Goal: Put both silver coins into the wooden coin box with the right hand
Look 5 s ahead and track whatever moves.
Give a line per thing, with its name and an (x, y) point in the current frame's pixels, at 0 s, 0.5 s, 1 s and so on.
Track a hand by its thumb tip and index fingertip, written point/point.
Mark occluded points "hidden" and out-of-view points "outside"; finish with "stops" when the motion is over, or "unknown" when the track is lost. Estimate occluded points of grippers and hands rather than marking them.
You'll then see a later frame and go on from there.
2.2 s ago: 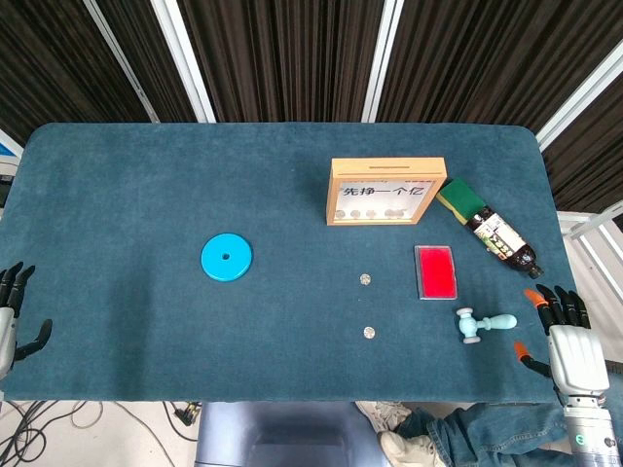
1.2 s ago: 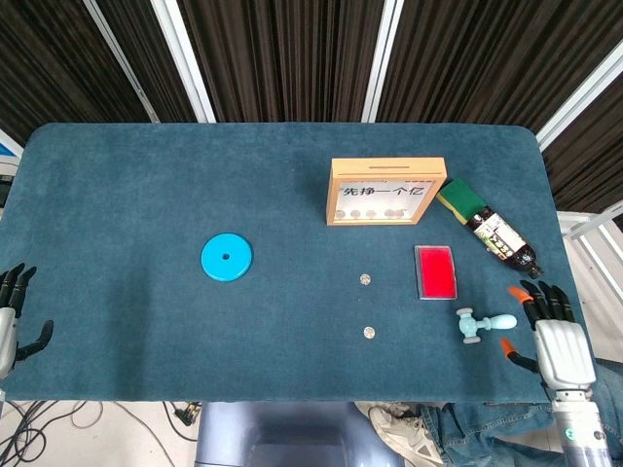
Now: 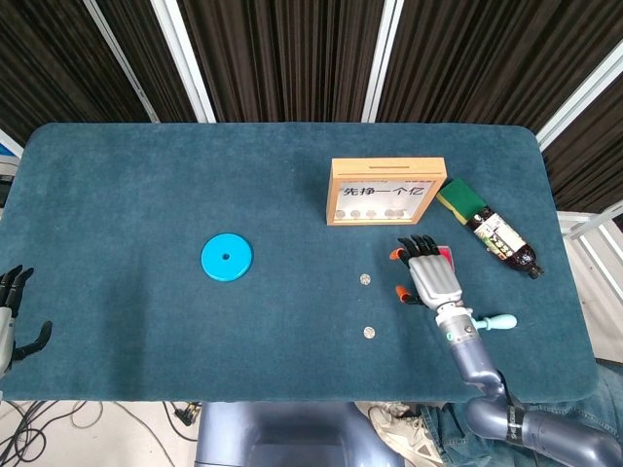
right robot hand: (397, 287)/(391, 257) (393, 284)/(387, 260) (382, 289)/(376, 268) (372, 293)/(366, 272) (370, 294)/(364, 274) (370, 294)/(364, 275) (370, 294)/(363, 276) (368, 293)/(363, 277) (367, 291)/(363, 277) stops

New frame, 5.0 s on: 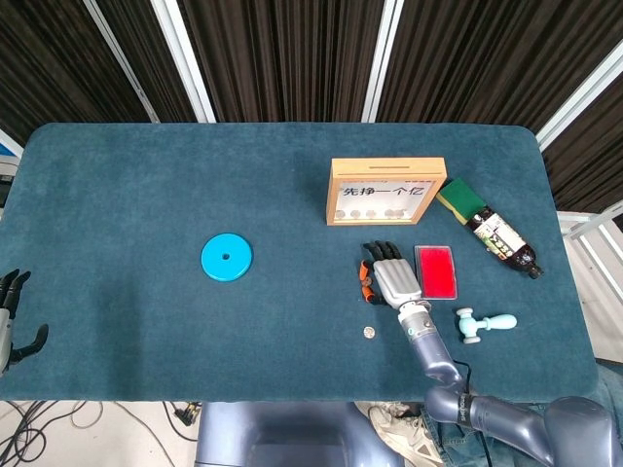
silver coin: (366, 281) (368, 282) (370, 281) (372, 280) (370, 277) (397, 248) (416, 212) (428, 176) (423, 148) (412, 153) (394, 159)
left robot hand: (45, 326)/(30, 272) (45, 327)/(30, 273) (45, 328)/(31, 273) (46, 328)/(31, 274) (47, 329)/(33, 275) (46, 329)/(32, 276) (43, 328)/(28, 276) (40, 328)/(24, 277) (38, 331)/(24, 282) (37, 332)/(21, 283) (35, 333)/(19, 285)
right robot hand: (365, 287)/(362, 278) (367, 288)/(365, 279) (369, 287)/(367, 279) (370, 283)/(371, 278) (368, 279)/(369, 275) (393, 250)/(395, 245) (412, 214)/(414, 208) (424, 178)/(426, 172) (419, 150)/(421, 145) (409, 155)/(410, 150) (392, 161)/(393, 156)

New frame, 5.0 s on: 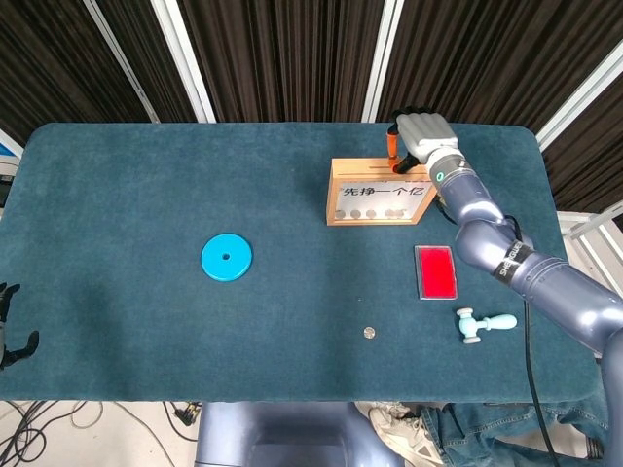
silver coin: (394, 159) (391, 161) (388, 162) (388, 163) (386, 173) (373, 213) stops
left robot hand: (35, 333)/(19, 285) (35, 332)/(19, 285) (35, 332)/(19, 286) (34, 332)/(17, 286) (33, 332)/(17, 286) (32, 333)/(17, 287) (33, 333)/(18, 287) (36, 332)/(22, 285) (35, 324)/(21, 276) (36, 312)/(22, 262) (35, 312)/(21, 261)
right robot hand: (392, 161)/(393, 156) (389, 164)/(390, 158) (386, 166)/(387, 159) (386, 166)/(386, 160) (387, 162)/(386, 158) (387, 152)/(384, 148) (409, 161)/(402, 136) (446, 241)/(439, 204) (448, 298)/(442, 263) (418, 317)/(409, 288) (389, 324)/(380, 301)

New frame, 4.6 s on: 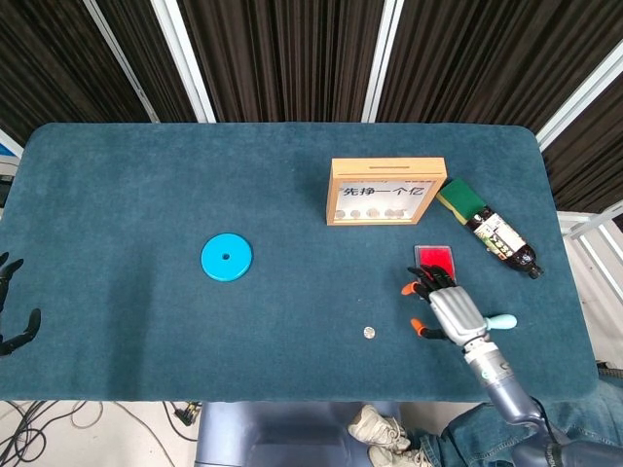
right robot hand: (413, 320)/(403, 293) (384, 325)/(374, 303) (381, 338)/(372, 317) (380, 342)/(371, 323) (380, 343)/(371, 325) (379, 343)/(370, 325) (379, 344)/(370, 326) (378, 346)/(369, 328) stops

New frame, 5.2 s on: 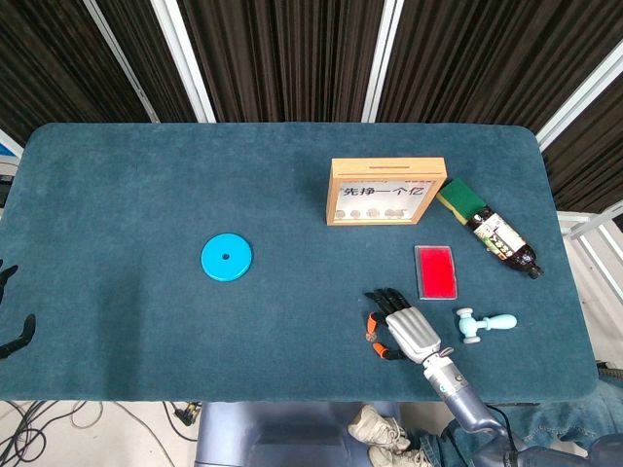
silver coin: (371, 337) (371, 337) (370, 334) (372, 325) (371, 323) (371, 314) (393, 274) (425, 213) (422, 174) (417, 151) (408, 156)
left robot hand: (32, 316)/(18, 267) (32, 317)/(18, 268) (32, 318)/(19, 270) (32, 318)/(19, 270) (32, 318)/(18, 270) (32, 318)/(17, 270) (30, 319)/(16, 270) (28, 319)/(13, 270) (26, 318)/(9, 271) (20, 321)/(2, 275) (20, 323)/(4, 279)
right robot hand: (375, 344)/(370, 333) (374, 343)/(372, 335) (373, 339)/(372, 333) (373, 327)/(373, 323) (372, 324)/(372, 320) (372, 315)/(372, 311) (395, 276)/(395, 271) (427, 215)/(429, 210) (425, 176)/(426, 171) (421, 153)/(422, 147) (412, 157)/(413, 152)

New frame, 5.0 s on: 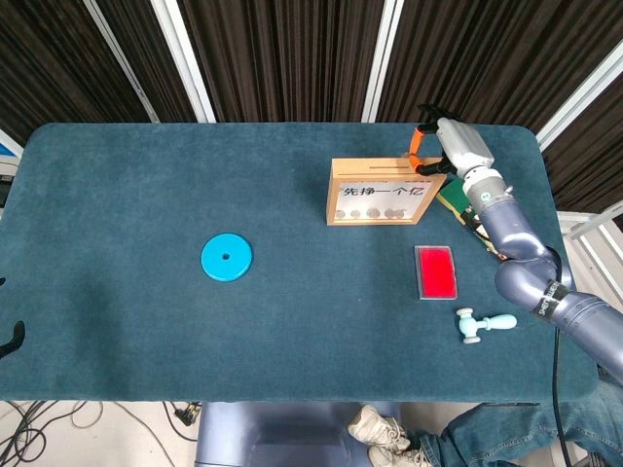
silver coin: (408, 156) (406, 161) (405, 162) (404, 163) (403, 164) (403, 165) (404, 167) (401, 176) (386, 212) stops
right robot hand: (412, 157)/(413, 152) (410, 162)/(410, 157) (409, 164)/(410, 158) (409, 165)/(410, 159) (408, 166)/(409, 161) (409, 168)/(410, 162) (409, 169)/(410, 163) (415, 163)/(407, 161) (415, 162)/(406, 154) (413, 159)/(408, 129) (452, 255)/(444, 216)

